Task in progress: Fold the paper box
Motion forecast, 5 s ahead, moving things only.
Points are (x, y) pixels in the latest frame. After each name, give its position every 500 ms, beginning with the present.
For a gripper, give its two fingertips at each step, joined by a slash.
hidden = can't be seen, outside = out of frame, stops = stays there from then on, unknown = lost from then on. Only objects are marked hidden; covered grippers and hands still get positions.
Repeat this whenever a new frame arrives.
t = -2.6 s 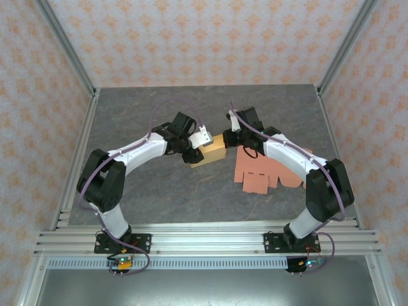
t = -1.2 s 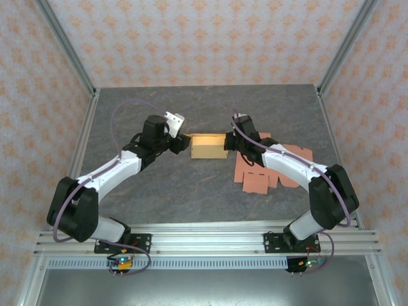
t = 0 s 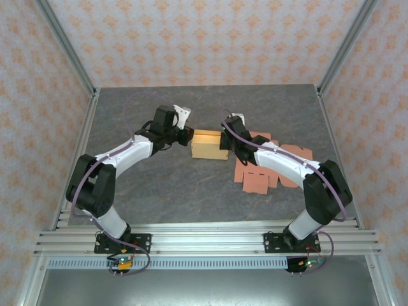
yellow paper box: (210, 145) (211, 145) (211, 148) (212, 153) (213, 159) (214, 162) (214, 162) (214, 162) (214, 162) (214, 162) (208, 154)
robot's left gripper: (193, 132)/(193, 132) (195, 132)/(195, 132) (195, 133)/(195, 133) (195, 147)/(195, 147) (193, 146)/(197, 146) (186, 132)/(199, 132) (183, 133)/(194, 132) (186, 140)/(198, 138) (184, 145)/(196, 143) (195, 162)/(209, 179) (179, 148)/(196, 161)
robot's right gripper: (228, 137)/(228, 137) (230, 136)/(230, 136) (229, 137)/(229, 137) (230, 142)/(230, 142) (224, 142)/(232, 142) (224, 139)/(238, 136) (219, 175)/(221, 157) (218, 177)/(220, 160) (225, 126)/(242, 127) (213, 129)/(228, 131) (215, 139)/(229, 140)

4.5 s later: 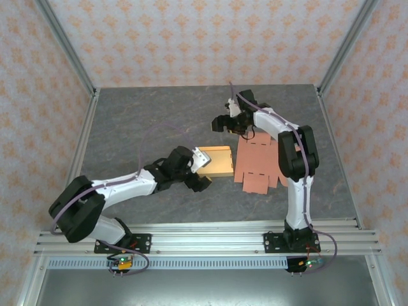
yellow paper box: (214, 162) (208, 154) (205, 143) (206, 144) stops
robot's left gripper: (195, 162)/(209, 179) (179, 147)/(196, 161) (154, 143)/(176, 143) (166, 156)/(185, 149) (174, 154)/(191, 146) stops
robot's right gripper: (213, 129)/(227, 131) (215, 139)/(229, 140) (215, 137)/(229, 140) (208, 132)/(222, 136) (203, 139)/(216, 141) (201, 141)/(216, 141) (211, 129)/(225, 134) (206, 125)/(219, 130) (201, 126)/(213, 130) (199, 128)/(211, 131) (203, 129)/(217, 130)

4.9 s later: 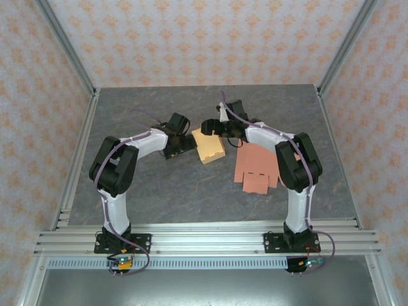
robot's right gripper: (202, 129)/(216, 130) (206, 132)/(220, 134) (204, 124)/(217, 127) (200, 131)/(214, 132) (216, 128)/(231, 132) (200, 125)/(211, 129) (208, 127)/(221, 130) (219, 141)/(233, 145) (195, 144)/(209, 147) (216, 140)/(232, 143) (205, 156)/(220, 158)

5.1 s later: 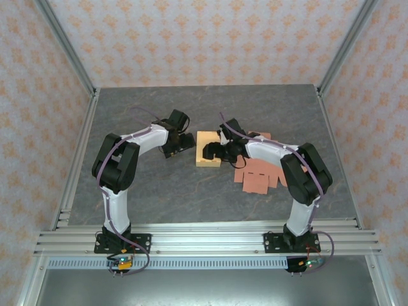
yellow paper box: (208, 149) (210, 149) (210, 149) (211, 148) (211, 146) (205, 145) (199, 144) (198, 143) (197, 142) (196, 141) (193, 137)
robot's left gripper: (174, 153)/(191, 146) (174, 152)/(191, 147) (180, 153)/(194, 146) (196, 150)/(202, 146) (199, 147)/(202, 145) (190, 147)/(193, 145) (187, 145)/(188, 143) (181, 143)/(182, 142) (180, 143)/(183, 139) (184, 146)/(188, 143) (181, 144)/(182, 143)
robot's right gripper: (205, 156)/(220, 158) (213, 145)/(229, 147) (211, 147)/(225, 150) (208, 137)/(219, 144) (214, 136)/(224, 145) (211, 135)/(219, 146) (204, 137)/(211, 147) (203, 135)/(212, 146) (200, 132)/(208, 143) (202, 133)/(210, 143) (203, 129)/(211, 140)

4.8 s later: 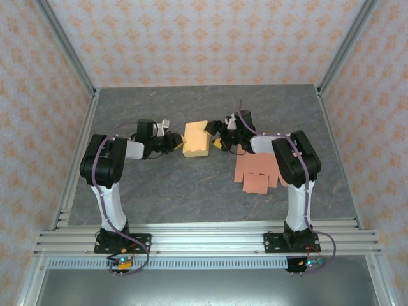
yellow paper box: (196, 139) (188, 135) (188, 135) (188, 135) (188, 134) (182, 134) (175, 136) (175, 135) (175, 133) (171, 129) (163, 130)
robot's left gripper: (183, 143)/(185, 141) (181, 144)/(182, 143) (175, 145)/(178, 141) (177, 124)/(189, 118) (177, 135)/(191, 131) (181, 139)/(190, 136) (165, 135)/(177, 130) (159, 140)/(166, 138) (161, 137)/(163, 135) (158, 137)/(159, 135) (158, 143)/(160, 141)
robot's right gripper: (203, 131)/(212, 142) (197, 132)/(206, 142) (194, 123)/(202, 133) (207, 118)/(218, 126) (221, 114)/(236, 118) (221, 117)/(236, 121) (216, 122)/(229, 127) (202, 121)/(211, 131) (198, 117)/(205, 128) (184, 121)/(191, 132) (169, 121)/(178, 131)

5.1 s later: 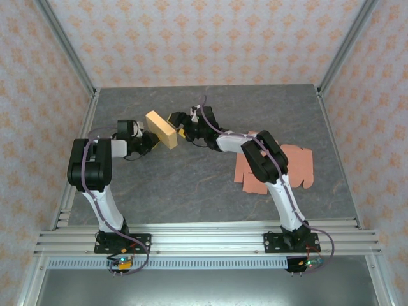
yellow paper box: (161, 130) (161, 130) (161, 130) (162, 130) (160, 131) (156, 139) (155, 141) (155, 141) (155, 141) (155, 141) (151, 140)
robot's left gripper: (158, 143)/(160, 141) (143, 140)/(149, 133) (142, 132)/(161, 119) (145, 131)/(164, 120) (143, 137)/(160, 124) (125, 166)/(141, 150) (172, 131)/(194, 136) (158, 131)/(177, 141) (140, 125)/(161, 131) (160, 132)/(180, 142) (142, 132)/(161, 140)
robot's right gripper: (168, 120)/(177, 130) (168, 125)/(179, 133) (199, 106)/(212, 113) (205, 107)/(219, 111) (204, 108)/(218, 112) (205, 111)/(220, 115) (268, 117)/(285, 134) (281, 138)/(293, 158) (277, 131)/(290, 151) (275, 130)/(288, 150) (270, 128)/(283, 147)

